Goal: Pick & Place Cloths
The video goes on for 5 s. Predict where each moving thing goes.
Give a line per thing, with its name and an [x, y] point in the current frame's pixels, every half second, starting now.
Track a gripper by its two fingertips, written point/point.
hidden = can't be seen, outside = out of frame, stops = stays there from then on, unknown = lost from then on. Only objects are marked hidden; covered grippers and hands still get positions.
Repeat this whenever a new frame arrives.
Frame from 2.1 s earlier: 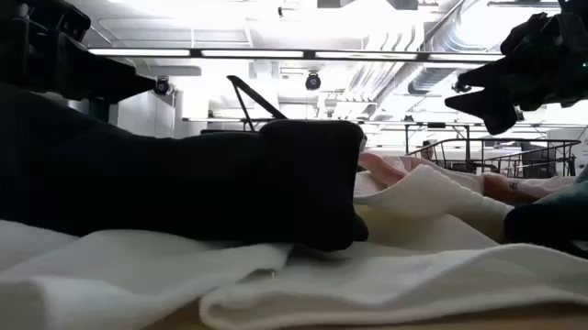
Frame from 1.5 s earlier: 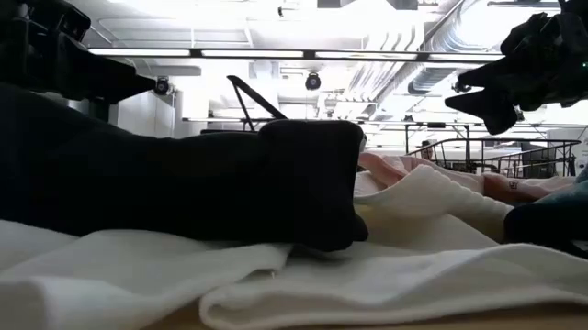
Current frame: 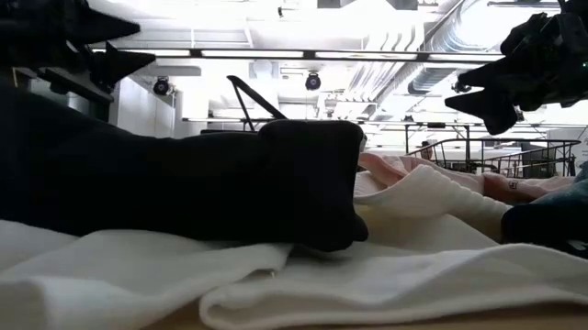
black sock: [165, 176] [165, 176] [165, 176] [165, 176] [165, 176] [165, 176] [165, 176] [165, 176] [164, 173] [169, 165] [177, 154]
robot's left gripper: [157, 60]/[144, 35] [163, 89]/[165, 79] [171, 94]/[160, 81] [128, 134]/[79, 96] [142, 135]/[69, 99] [133, 162]/[67, 124] [139, 179]/[72, 164] [143, 183]/[69, 174] [130, 220]/[49, 214] [102, 226]/[98, 225] [129, 106]/[127, 106]

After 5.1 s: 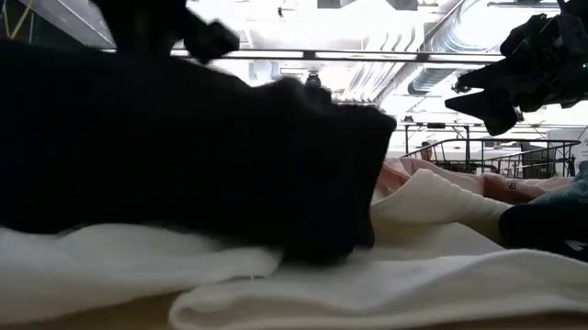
black sock: [179, 152] [254, 59] [272, 61] [273, 86] [274, 111] hidden hidden hidden hidden hidden hidden
robot's left gripper: [139, 76]/[137, 75] outside outside [265, 31]/[264, 32] [266, 91]/[266, 91] [276, 128]/[275, 128] [280, 141]/[281, 141] [289, 166]/[289, 166] [291, 169]/[292, 169] [285, 144]/[289, 141] [231, 110]/[232, 102]

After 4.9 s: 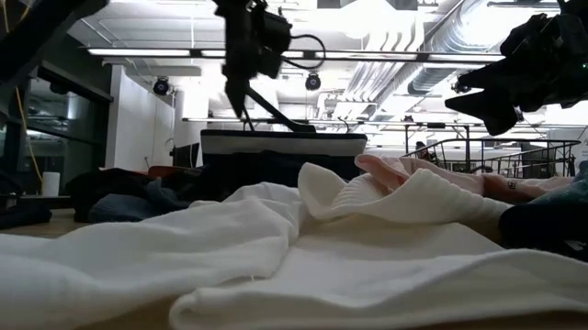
red sock: hidden hidden hidden hidden hidden hidden hidden hidden [148, 105] [150, 119] [158, 152]
robot's left gripper: [237, 116]/[238, 108] [176, 97]/[176, 88] [57, 129]/[49, 118] outside outside outside outside outside [140, 94]/[140, 95] [149, 107]/[149, 108] [160, 147]/[161, 147]

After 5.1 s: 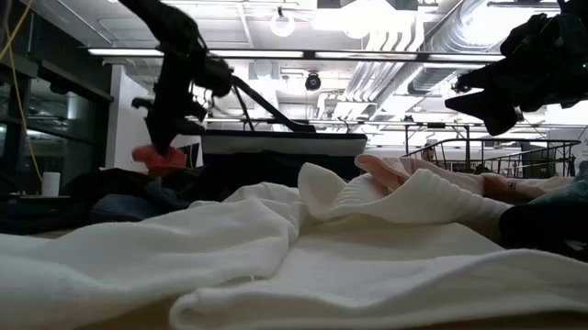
dark blue-gray sock: [143, 205] [143, 205] [143, 205] [143, 205] [143, 205] [143, 205] [143, 205] [143, 205] [139, 203] [136, 200] [153, 151]
robot's left gripper: [157, 155]/[158, 155] [159, 168]/[164, 170] [155, 162]/[161, 165] [178, 139]/[181, 139] [199, 123]/[195, 120] [207, 133]/[201, 130] [212, 168]/[201, 168] [216, 199]/[203, 203] [207, 231]/[194, 238] [193, 232]/[192, 233] [169, 132]/[168, 132]

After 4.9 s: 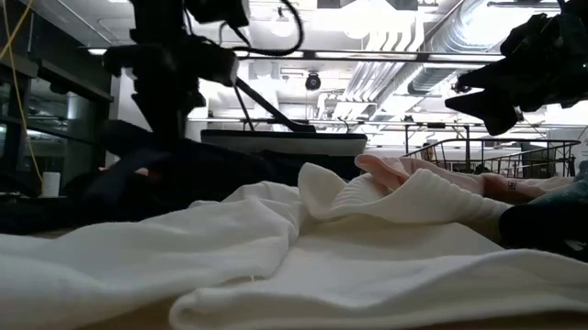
dark blue-gray sock: [158, 162] [135, 109] [142, 112] [145, 149] [156, 168] hidden hidden hidden hidden hidden hidden
robot's left gripper: [170, 150]/[170, 150] [144, 97]/[144, 97] [152, 103]/[152, 103] [165, 141]/[164, 141] [172, 165]/[171, 165] [166, 169]/[166, 170] [167, 176]/[167, 176] [163, 186]/[164, 188] [153, 170]/[157, 177] [151, 149]/[159, 152] [182, 113]/[190, 112]

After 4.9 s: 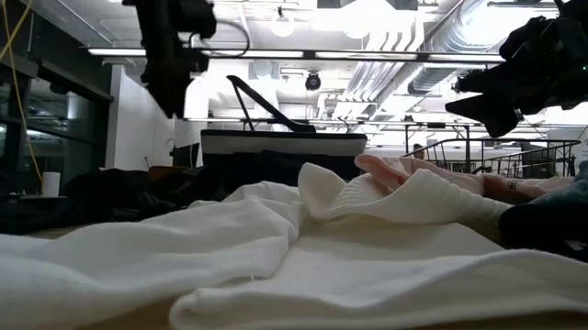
teal sock: hidden hidden hidden hidden hidden hidden hidden hidden [196, 100] [164, 113] [178, 149]
robot's left gripper: [172, 118]/[181, 118] [227, 96]/[232, 92] [284, 118]/[284, 122] [332, 161]/[326, 177] [334, 175]/[331, 190] [328, 183]/[327, 188] [326, 176]/[326, 176] [291, 99]/[291, 99] [204, 70]/[204, 70] [164, 92]/[164, 92] [181, 126]/[181, 126]

